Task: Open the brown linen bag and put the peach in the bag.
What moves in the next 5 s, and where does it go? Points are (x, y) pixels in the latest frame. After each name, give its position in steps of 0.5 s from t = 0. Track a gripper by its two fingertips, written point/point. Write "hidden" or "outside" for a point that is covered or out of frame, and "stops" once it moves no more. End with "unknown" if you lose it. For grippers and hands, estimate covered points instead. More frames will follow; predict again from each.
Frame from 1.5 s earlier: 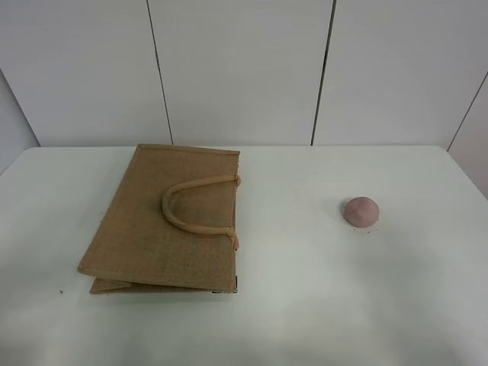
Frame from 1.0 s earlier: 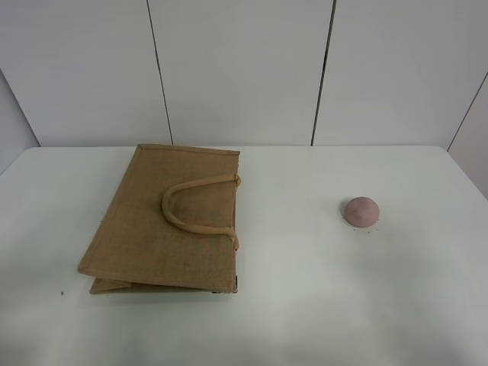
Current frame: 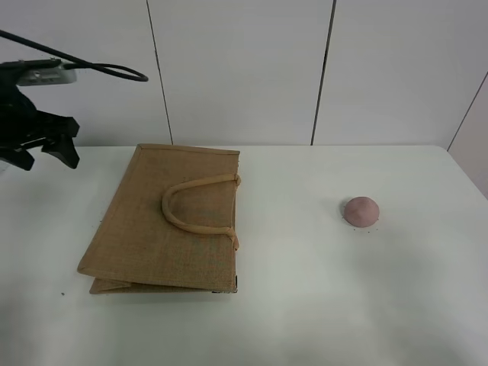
brown linen bag: (169, 220) (169, 220) (169, 220) (170, 221) (170, 219) (168, 210) (169, 199) (175, 197) stops
left gripper: (29, 170)/(75, 169) (83, 189)/(123, 188) (137, 208)/(172, 208) (157, 216)/(180, 217) (159, 185)/(166, 186) (143, 107)/(151, 109) (127, 58)/(137, 60) (125, 53)/(135, 55) stops
right gripper: outside outside outside outside outside outside outside (380, 186)/(434, 183) (360, 201)/(408, 200) (349, 209)/(393, 207) (340, 216)/(382, 210)

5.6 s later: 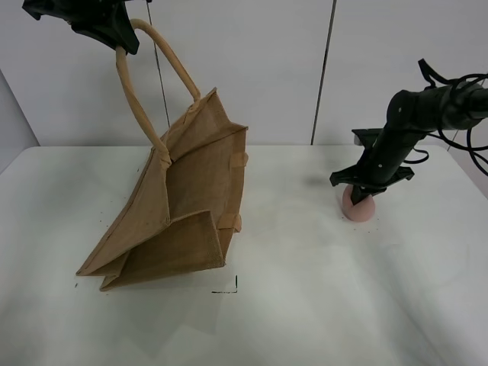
pink peach: (358, 204) (309, 122) (229, 156) (185, 172) (177, 180) (176, 190) (174, 200) stops
left gripper: (124, 52)/(135, 54) (121, 47)/(132, 49) (117, 41)/(128, 44) stops
right gripper: (353, 204)/(358, 201) (302, 122)/(308, 123) (215, 150)/(224, 156) (170, 171)/(179, 177) (196, 169)/(213, 170) (246, 156)/(275, 152) (296, 145)/(337, 136) (335, 150)/(382, 143) (374, 155)/(428, 150) (428, 213)/(486, 210) outside

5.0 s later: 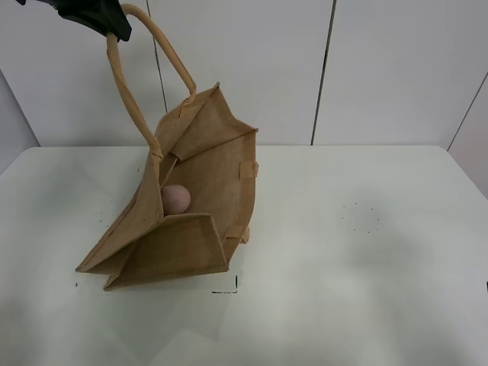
brown linen bag: (181, 194) (188, 201) (192, 221) (187, 224) (166, 214) (150, 212) stops
left gripper: (116, 39)/(127, 41) (125, 57)/(136, 60) (158, 141)/(168, 143) (155, 180)/(173, 180) (108, 166)/(138, 165) (91, 157)/(124, 155) (66, 149)/(102, 148) (29, 160)/(70, 158) (2, 239)/(10, 235) outside outside

